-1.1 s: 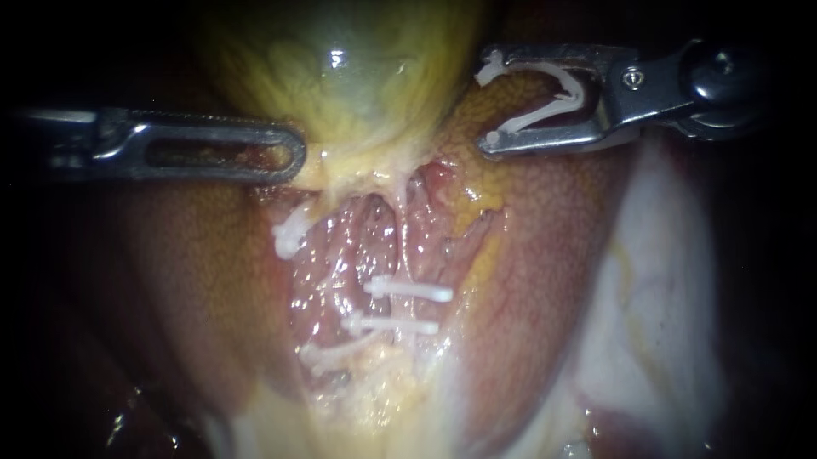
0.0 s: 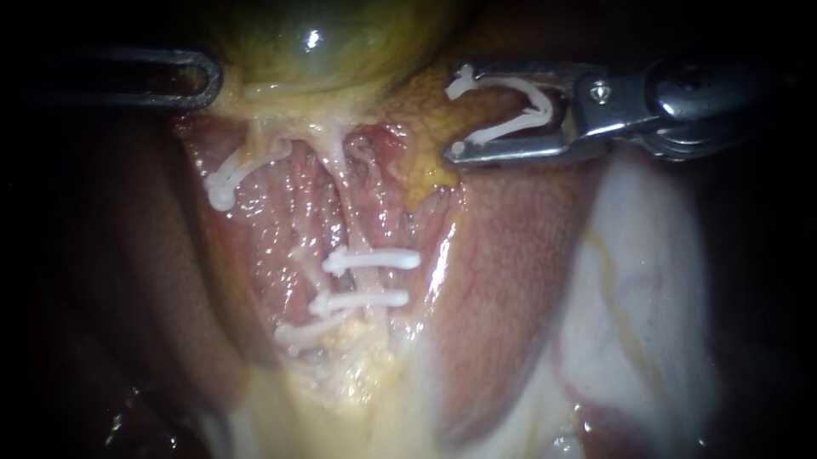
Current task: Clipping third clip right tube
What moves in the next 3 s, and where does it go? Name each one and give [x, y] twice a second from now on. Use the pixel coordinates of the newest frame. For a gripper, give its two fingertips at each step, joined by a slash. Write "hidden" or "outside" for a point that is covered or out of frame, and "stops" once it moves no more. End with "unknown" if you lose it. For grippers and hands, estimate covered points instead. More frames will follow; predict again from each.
white surgical clip: [499, 108] [438, 173] [380, 194] [368, 188] [356, 183] [345, 179] [342, 180]
right gripper: [453, 71]/[444, 157] [392, 138]/[384, 219] [347, 167]/[329, 232] [326, 163]/[318, 227] [304, 160]/[307, 222] [286, 161]/[295, 214] [281, 179]/[281, 200]

